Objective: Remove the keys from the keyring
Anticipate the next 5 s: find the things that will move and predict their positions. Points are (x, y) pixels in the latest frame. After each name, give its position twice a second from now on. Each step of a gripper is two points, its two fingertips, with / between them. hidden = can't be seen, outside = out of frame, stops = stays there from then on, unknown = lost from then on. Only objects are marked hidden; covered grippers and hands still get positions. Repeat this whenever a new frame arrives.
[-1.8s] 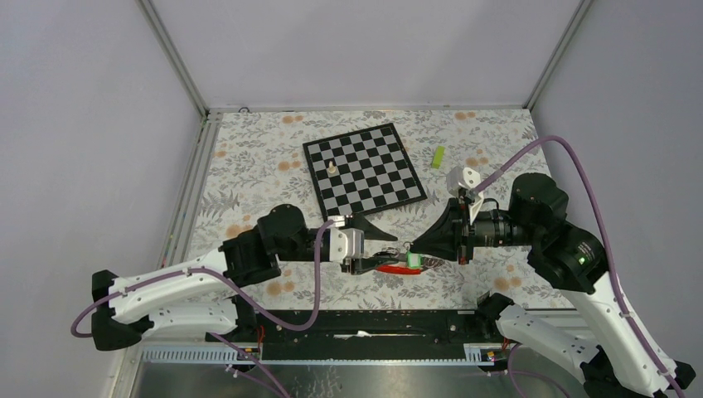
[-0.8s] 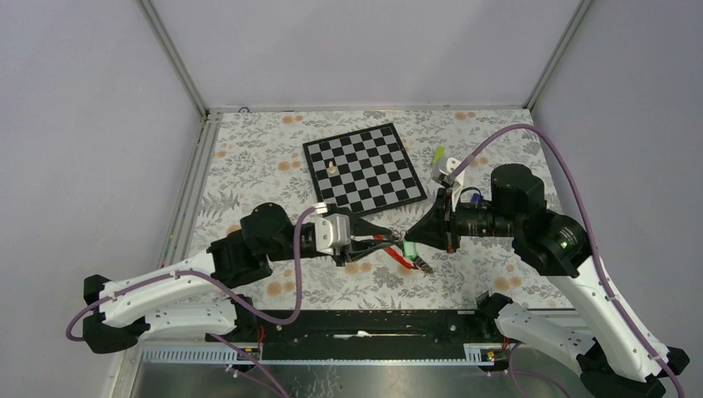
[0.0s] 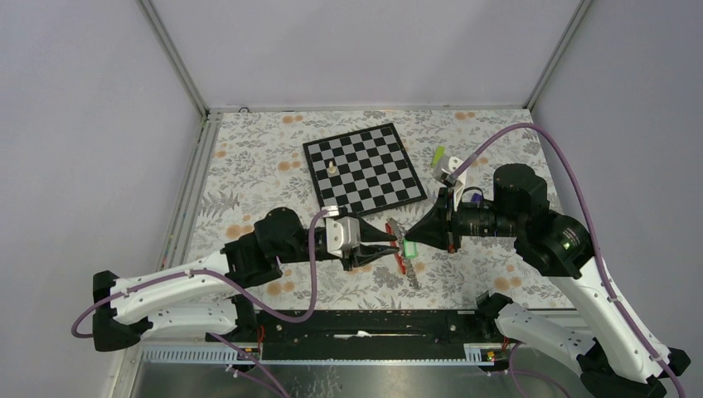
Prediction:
metal keyring plate with red handle: (402, 252) (402, 252) (402, 252) (402, 252) (403, 251) (404, 246) (394, 237) (397, 235) (398, 241) (395, 257) (396, 258)

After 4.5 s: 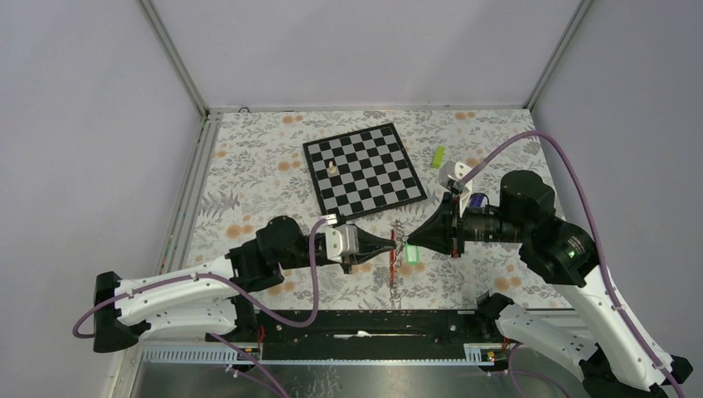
metal keyring plate with red handle: (394, 258) (396, 258) (398, 258) (400, 257) (402, 256) (402, 257) (398, 264) (396, 267) (403, 271) (404, 284) (406, 287)
key with green tag: (412, 254) (412, 255) (413, 256) (412, 256) (408, 255) (406, 255) (407, 258) (411, 259) (413, 271) (415, 282) (415, 284)
robot's left gripper: (397, 246)/(397, 246) (398, 247)/(398, 247) (398, 246)/(398, 246) (398, 246)/(398, 246) (399, 246)/(400, 250) (398, 241)/(400, 253) (398, 237)/(400, 250) (381, 233)/(386, 253) (370, 243)/(379, 274) (384, 247)/(389, 279) (400, 258)/(398, 291)
robot's right gripper: (407, 238)/(407, 237) (407, 232)/(407, 231) (410, 233)/(410, 232) (408, 242)/(409, 241) (403, 239)/(403, 238) (402, 241)/(402, 240) (402, 244)/(402, 243) (405, 244)/(405, 244) (410, 262)/(410, 261) (411, 271)/(410, 270) (411, 273)/(411, 272)

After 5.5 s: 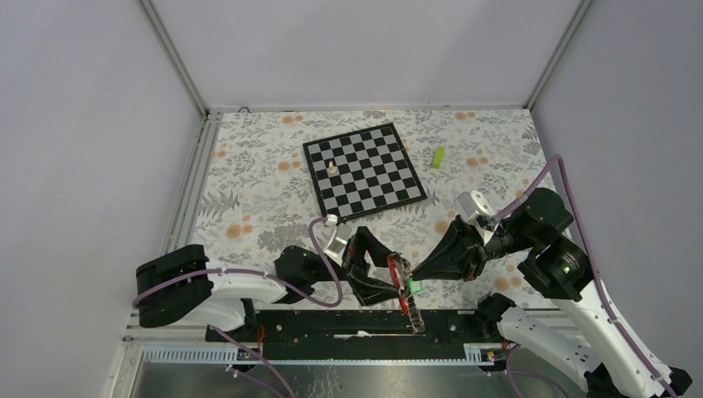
metal keyring plate with red handle: (404, 288) (393, 272) (377, 235) (343, 242) (335, 244) hidden hidden hidden hidden hidden hidden
key with green tag: (414, 286) (417, 280) (414, 241) hidden hidden (361, 254) (372, 248) (380, 242) hidden hidden hidden
robot's left gripper: (410, 265)/(405, 292) (398, 278)/(397, 281) (384, 227)/(385, 229) (341, 244)/(341, 246) (338, 250)/(339, 252) (338, 245)/(338, 247) (349, 225)/(349, 227) stops
robot's right gripper: (411, 274)/(410, 273) (414, 270)/(414, 269) (423, 239)/(433, 220) (424, 237)/(440, 216) (431, 234)/(449, 216) (416, 237)/(432, 227) (393, 248)/(404, 234) (377, 256)/(385, 232) (374, 240)/(385, 218) (370, 230)/(373, 223) (383, 232)/(384, 230)

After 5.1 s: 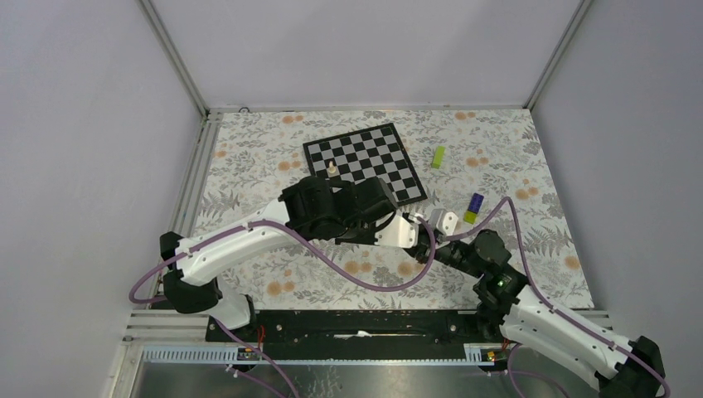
metal keyring plate with red handle: hidden hidden (370, 213) (364, 219) (352, 226) (341, 224) (342, 205) (347, 199) (351, 199) stops
key with green tag: hidden hidden hidden (403, 220) (390, 221) (362, 232) (367, 217) (372, 206) (378, 207) (389, 205) (392, 203)
robot's left gripper: (355, 224)/(355, 226) (360, 219)/(360, 221) (366, 219)/(366, 222) (361, 224)/(361, 227) (348, 230)/(348, 232) (331, 225)/(331, 227) (333, 204)/(334, 206) (343, 198)/(344, 200) stops
robot's right gripper: (387, 232)/(388, 229) (395, 219)/(396, 217) (402, 217)/(403, 213) (399, 219)/(400, 216) (409, 203)/(410, 201) (419, 201)/(426, 188) (399, 220)/(411, 198) (377, 226)/(388, 203) (374, 211)/(377, 204) (388, 208)/(388, 207) (391, 205)/(391, 204)

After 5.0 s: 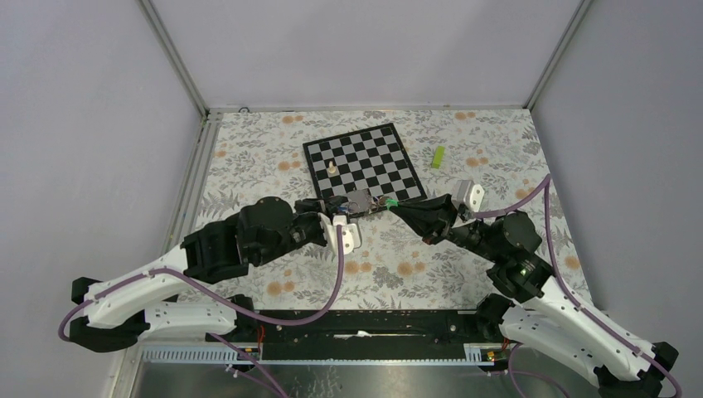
metal keyring plate with red handle: (354, 202) (355, 203) (358, 206) (349, 206) (348, 199) (353, 192) (363, 193) (376, 199) stops
key with green tag: (392, 203) (389, 203) (395, 210) (390, 220) hidden hidden (365, 247) (390, 241) (392, 244) (388, 241) (387, 237)
robot's left gripper: (343, 200)/(344, 203) (347, 202)/(348, 205) (349, 204)/(350, 206) (338, 205)/(339, 207) (335, 198)/(335, 200) (346, 184)/(346, 186) (357, 184)/(357, 185) (374, 188)/(374, 189) stops
robot's right gripper: (391, 205)/(391, 204) (389, 205)/(389, 205) (396, 211)/(396, 210) (404, 224)/(406, 218) (397, 234)/(402, 220) (389, 231)/(396, 207) (400, 242)/(398, 210) (402, 231)/(402, 202) (395, 232)/(394, 208) (392, 235)/(389, 216) (392, 232)/(390, 219)

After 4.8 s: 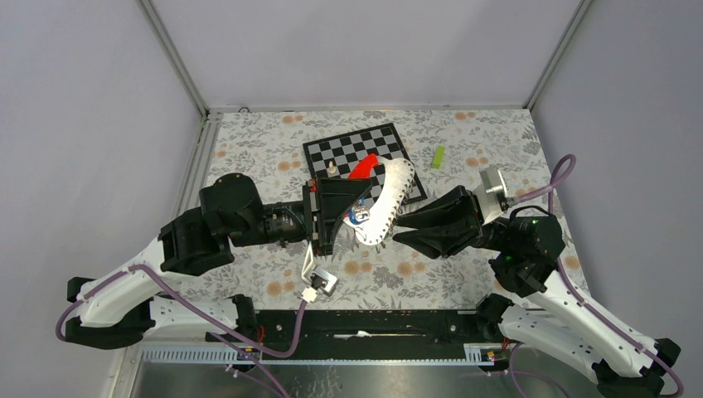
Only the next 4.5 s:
metal keyring plate with red handle: (378, 198) (378, 198) (381, 198) (379, 198) (375, 198) (371, 205) (369, 218) (385, 235) (404, 245) (412, 258)
key with green tag: (387, 237) (387, 237) (390, 240) (389, 240) (393, 239) (397, 237) (401, 234) (412, 237) (420, 237) (423, 234)
robot's left gripper: (374, 187)/(374, 188) (374, 187)/(374, 188) (377, 187)/(377, 189) (376, 186)/(376, 187) (370, 185)/(370, 186) (365, 190)/(364, 191) (359, 188)/(361, 213) (351, 201)/(356, 246) (336, 193)/(353, 242) (360, 195)/(376, 239)
robot's right gripper: (392, 233)/(390, 218) (392, 232)/(390, 220) (390, 228)/(389, 221) (391, 227)/(391, 224) (395, 228)/(394, 227) (400, 226)/(400, 225) (401, 221)/(400, 219) (414, 225)/(414, 223) (417, 228)/(417, 226) (424, 233)/(424, 232)

